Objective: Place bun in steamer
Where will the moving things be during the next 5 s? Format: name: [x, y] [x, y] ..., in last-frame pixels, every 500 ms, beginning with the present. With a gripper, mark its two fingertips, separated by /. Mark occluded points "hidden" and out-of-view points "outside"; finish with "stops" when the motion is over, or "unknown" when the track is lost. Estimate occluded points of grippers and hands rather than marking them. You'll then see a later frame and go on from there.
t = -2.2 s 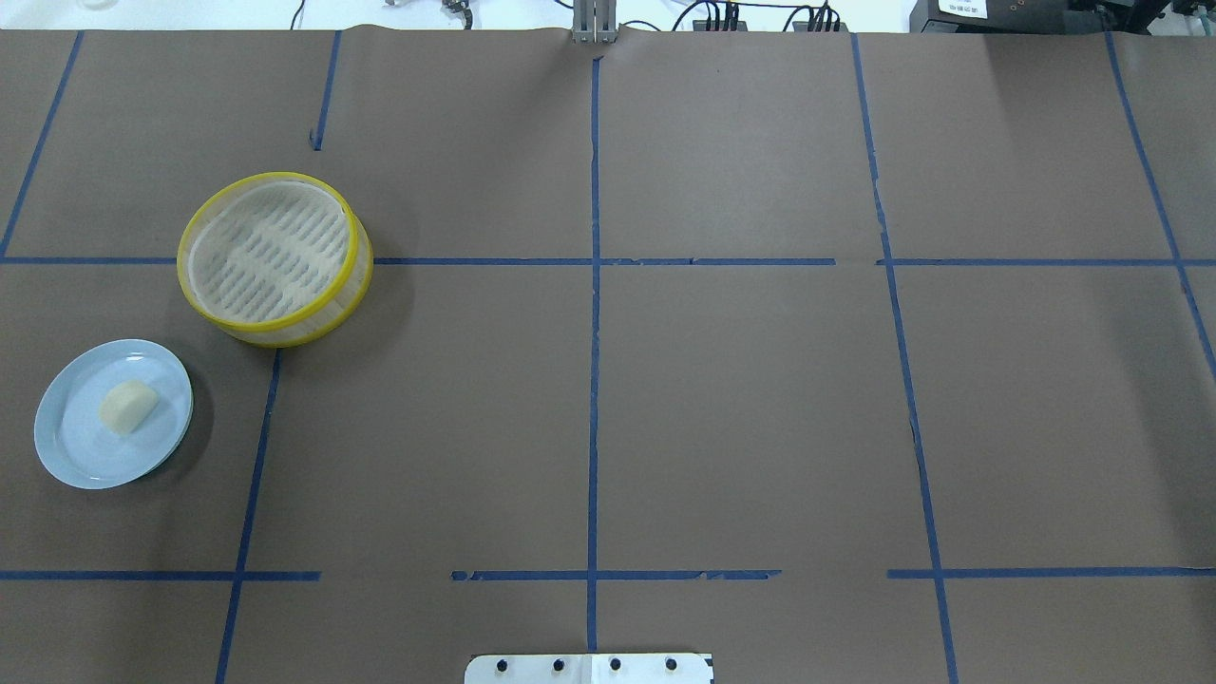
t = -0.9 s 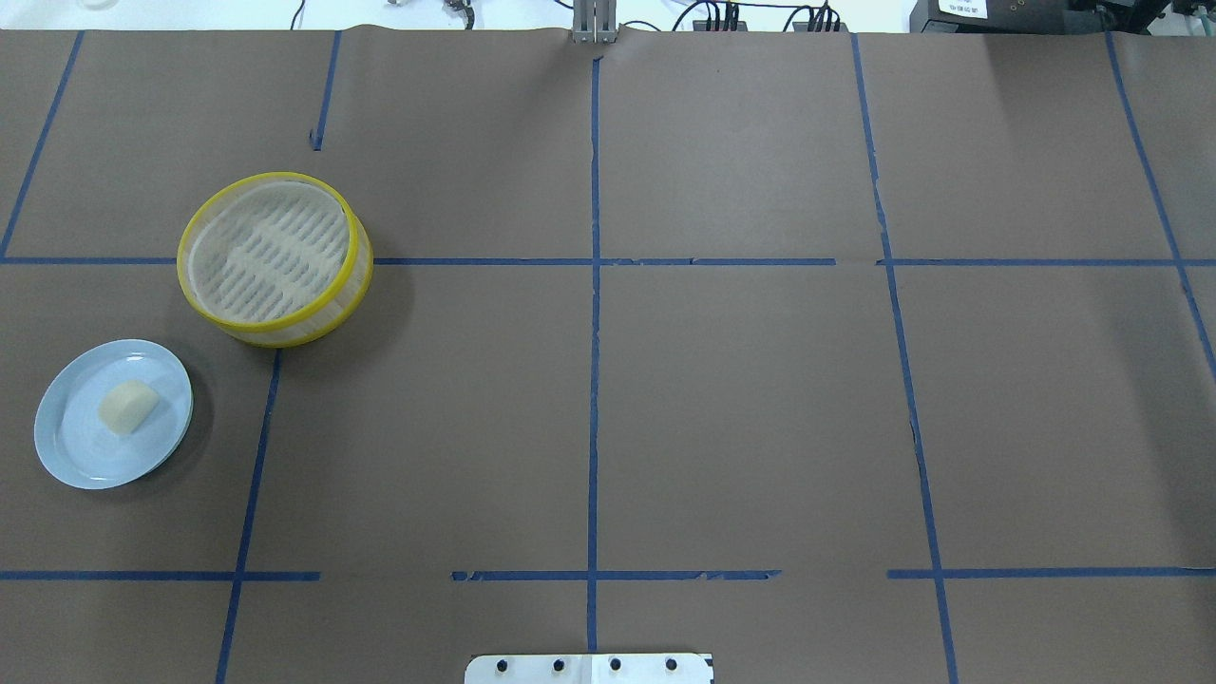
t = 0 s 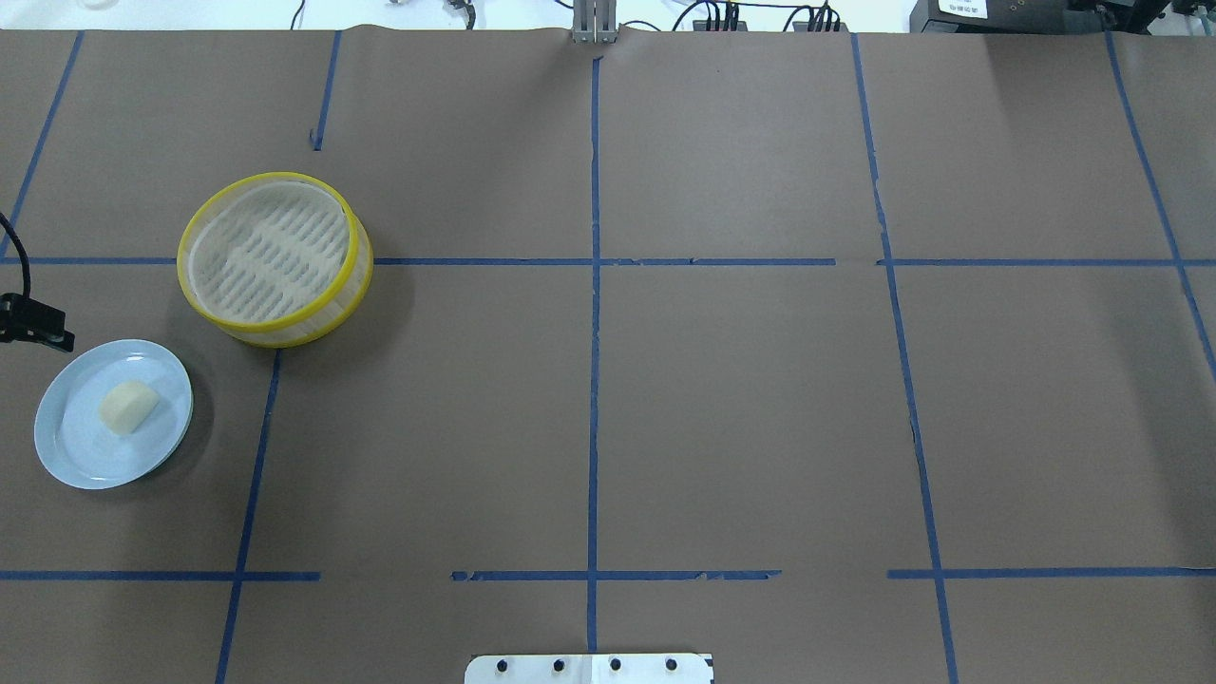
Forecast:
white bun: [127, 407] [127, 407] [127, 407] [127, 407] [127, 407] [128, 407] [131, 408] [124, 401] [95, 361] [77, 277] [132, 210]
robot's left gripper: outside/[67, 346] [57, 398]/[136, 390] [80, 404]/[157, 398] [81, 405]/[157, 399] [85, 407]/[157, 401] [95, 408]/[150, 404] [120, 408]/[134, 407] [120, 405]/[126, 404] [89, 364]/[96, 363] [50, 257]/[57, 257] [125, 206]/[133, 206]

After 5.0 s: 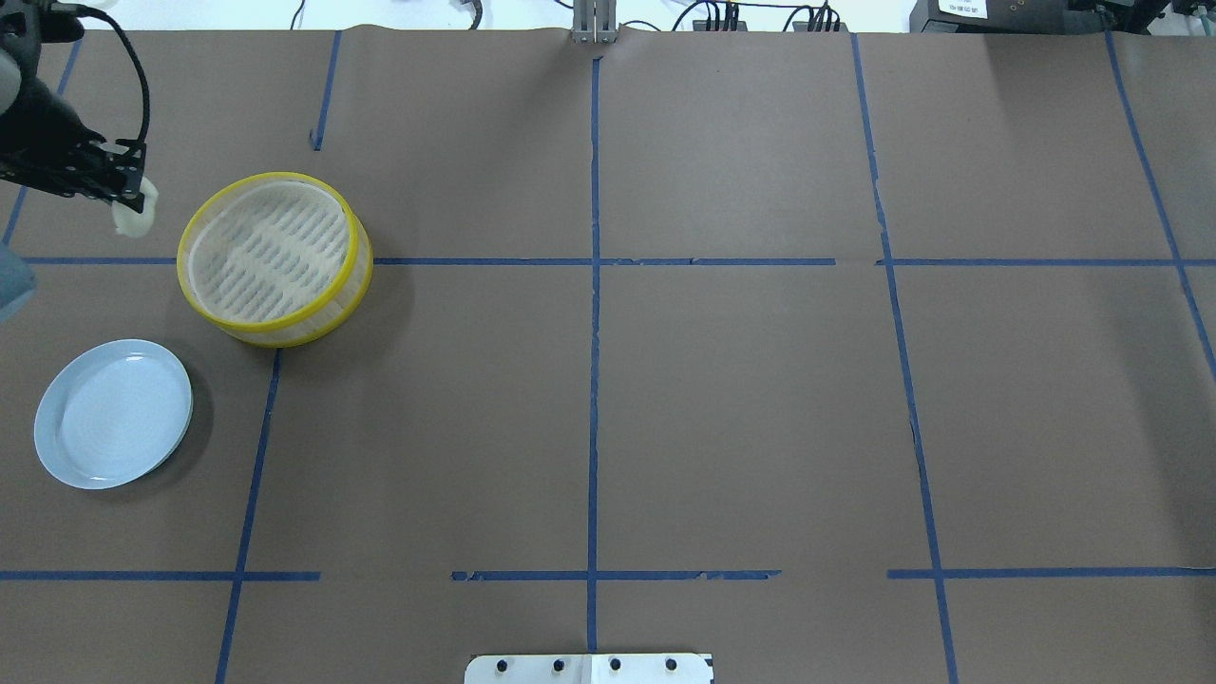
white bun: [135, 207] [224, 232] [269, 248] stops
robot's left gripper: [130, 205]/[138, 205] [244, 236]/[252, 235] [265, 252]/[273, 252] [255, 253]/[280, 251] [233, 250]/[297, 246] [196, 222]/[269, 215] outside/[62, 208] outside outside outside outside

